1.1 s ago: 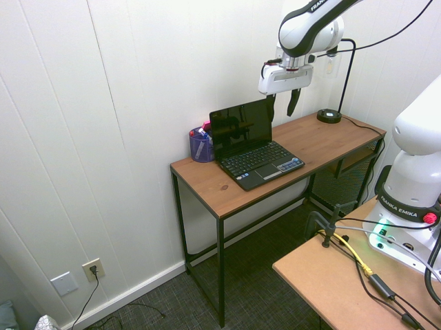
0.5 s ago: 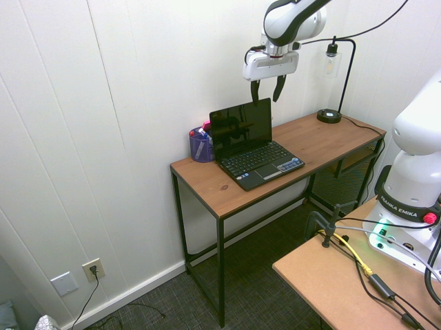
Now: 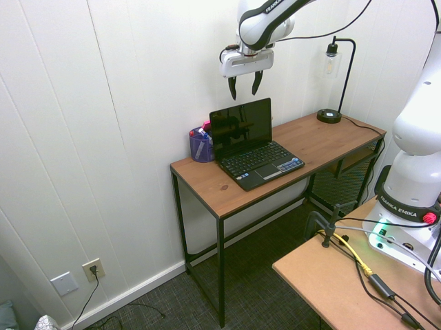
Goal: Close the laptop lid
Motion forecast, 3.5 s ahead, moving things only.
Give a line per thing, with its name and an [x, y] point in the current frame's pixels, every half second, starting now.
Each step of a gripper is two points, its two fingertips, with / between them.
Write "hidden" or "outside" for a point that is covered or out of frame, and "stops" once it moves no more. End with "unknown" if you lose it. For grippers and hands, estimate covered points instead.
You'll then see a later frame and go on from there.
black laptop: [252, 145] [252, 145] [252, 145] [252, 145] [252, 145] [252, 145] [256, 149] [260, 160]
robot gripper: [234, 100]/[254, 94] [229, 104]/[249, 99] [230, 109]/[246, 105] [232, 111]/[242, 108] [236, 110]/[240, 109] [238, 113]/[240, 112] [247, 124]/[250, 124] [257, 137]/[260, 136]

